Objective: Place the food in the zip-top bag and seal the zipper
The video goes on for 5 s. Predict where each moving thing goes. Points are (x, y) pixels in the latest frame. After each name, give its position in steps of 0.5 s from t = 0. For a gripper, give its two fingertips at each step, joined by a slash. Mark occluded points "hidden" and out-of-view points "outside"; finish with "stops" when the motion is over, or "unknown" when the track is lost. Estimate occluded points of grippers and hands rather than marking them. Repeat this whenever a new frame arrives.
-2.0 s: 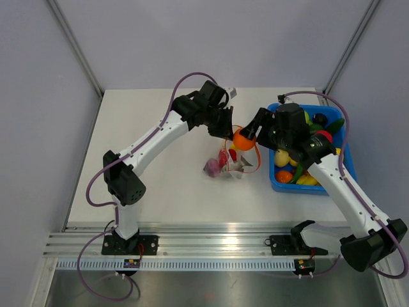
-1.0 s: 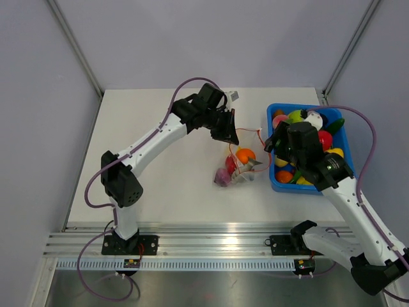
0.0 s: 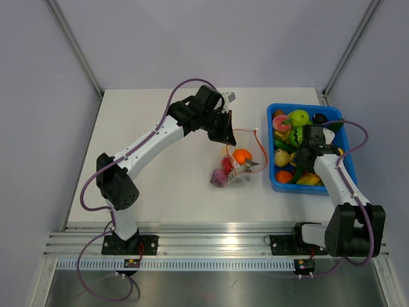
long green chili pepper: (298, 173) (297, 173) (302, 161) (289, 152) (256, 151) hidden hidden hidden (238, 168) stops
yellow lemon: (229, 152) (228, 152) (228, 153) (228, 153) (227, 153) (226, 153) (222, 153) (221, 154) stops
robot's right gripper: (298, 163)/(308, 168) (302, 164)/(307, 167) (314, 145)/(320, 148) (296, 134)/(302, 136) (259, 131)/(266, 132) (252, 130)/(258, 131) (243, 143)/(249, 145) (242, 154)/(248, 156) (235, 151)/(250, 155) (255, 137)/(272, 142) (281, 143)/(297, 147)

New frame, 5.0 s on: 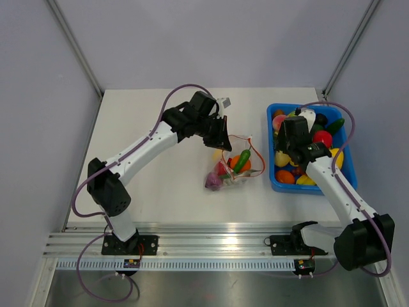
curved green pepper: (284, 145) hidden hidden hidden hidden hidden (292, 137) (286, 135) (262, 131) (244, 140) (236, 148)
robot's right gripper: (281, 143)/(297, 147) (274, 152)/(287, 149) (274, 145)/(287, 141) (276, 145)/(285, 141) (285, 134)/(288, 133) (288, 135)/(292, 134) (294, 136)/(298, 136) (298, 132)/(302, 132) (271, 120)/(273, 120) (251, 133)/(253, 133) (237, 145)/(239, 145)

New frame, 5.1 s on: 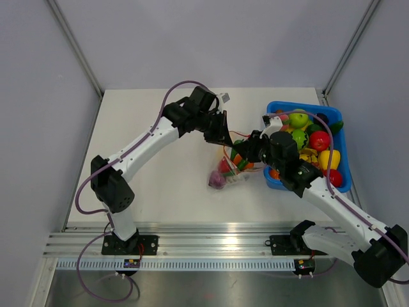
clear zip-top bag with orange zipper: (235, 161) (235, 159) (235, 159) (228, 157) (218, 154) (214, 154) (213, 155) (213, 156) (215, 161) stops
orange: (244, 162) (247, 161) (245, 161) (237, 160) (225, 159) (222, 158) (221, 157) (218, 156) (220, 166) (223, 165) (230, 161)
long green chili pepper: (241, 166) (238, 169) (237, 169) (230, 167) (218, 164) (213, 163) (212, 164) hidden hidden hidden hidden
curved green pepper: (236, 149) (238, 150) (238, 150) (228, 150) (214, 152) hidden hidden hidden (211, 153) stops
purple onion: (217, 180) (218, 175) (216, 176) (210, 173) (202, 170) (200, 169) (199, 169) (196, 167) hidden hidden (197, 174)
red fruit: (226, 166) (228, 162) (227, 163) hidden hidden hidden hidden (212, 166) (213, 173) (215, 174) (217, 171)
gray toy fish: (239, 175) (239, 173) (238, 173) (227, 171) (212, 167) (209, 167) (207, 167) (202, 167) (202, 173) stops
yellow lemon: (224, 152) (228, 150) (227, 150) (226, 150) (224, 148) hidden hidden (229, 159) (231, 171) stops
robot's left gripper: (233, 145)/(233, 145) (237, 142)/(237, 142) (237, 142)/(237, 142) (230, 144)/(233, 145) (207, 136)/(220, 140) (219, 150)/(231, 158) (228, 154)/(228, 154) (217, 154)/(217, 154) (211, 164)/(211, 164) stops
robot's right gripper: (236, 147)/(239, 147) (235, 151)/(250, 150) (251, 150)/(269, 149) (254, 158)/(254, 158) (233, 149)/(233, 149) (229, 145)/(229, 145) (228, 142)/(236, 147) (235, 142)/(254, 136) (235, 148)/(245, 137) (235, 153)/(240, 145) (234, 147)/(235, 146)

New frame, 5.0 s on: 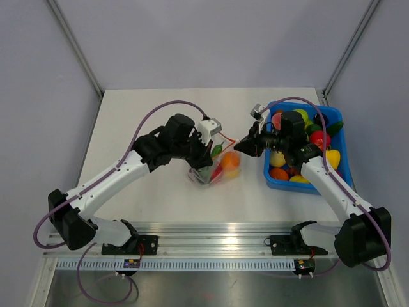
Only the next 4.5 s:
clear zip-top bag with orange zipper: (215, 161) (212, 161) (211, 161) (210, 161) (210, 161) (214, 159) (219, 155) (218, 152) (213, 145) (206, 144)
orange: (230, 161) (231, 161) (232, 161) (233, 162) (233, 161) (233, 157) (236, 152) (234, 150) (228, 141) (219, 133)
long green chili pepper: hidden (204, 166) (205, 166) (206, 167) (206, 167) (207, 166) (210, 160) (209, 157) (209, 151) (212, 146)
curved green pepper: (214, 153) (215, 159) (215, 162) (215, 160) (215, 160) (218, 160) (226, 153) (225, 151) (213, 141) (194, 131)
purple onion: (197, 174) (198, 173) (200, 172) (201, 170) (200, 170) (199, 171) (201, 170) (200, 168) (192, 151) (183, 127)
red fruit: (217, 171) (218, 172) (220, 172) (220, 172) (220, 173) (219, 169) (220, 163) (218, 161) (212, 147) (202, 129)
gray toy fish: (204, 173) (204, 174) (206, 174) (208, 176) (207, 176) (203, 170) (204, 163) (202, 160) (201, 152) (200, 145)
yellow lemon: (232, 171) (232, 171) (235, 170) (234, 168) (234, 168) (233, 164) (233, 161) (233, 160) (225, 144) (211, 120)
robot's left gripper: (213, 163)/(213, 163) (215, 139)/(225, 153) (233, 138)/(236, 150) (239, 146)/(240, 152) (238, 149)/(238, 149) (222, 148)/(222, 148) (191, 149)/(191, 150) (182, 151)/(182, 151) (178, 116)/(179, 117) (165, 123)/(183, 136)
robot's right gripper: (234, 147)/(235, 146) (235, 147)/(235, 147) (235, 147)/(235, 147) (235, 149)/(235, 149) (236, 149)/(236, 149) (242, 141)/(242, 141) (251, 131)/(251, 131) (248, 131)/(248, 131) (241, 96)/(241, 96) (243, 133)/(261, 128)

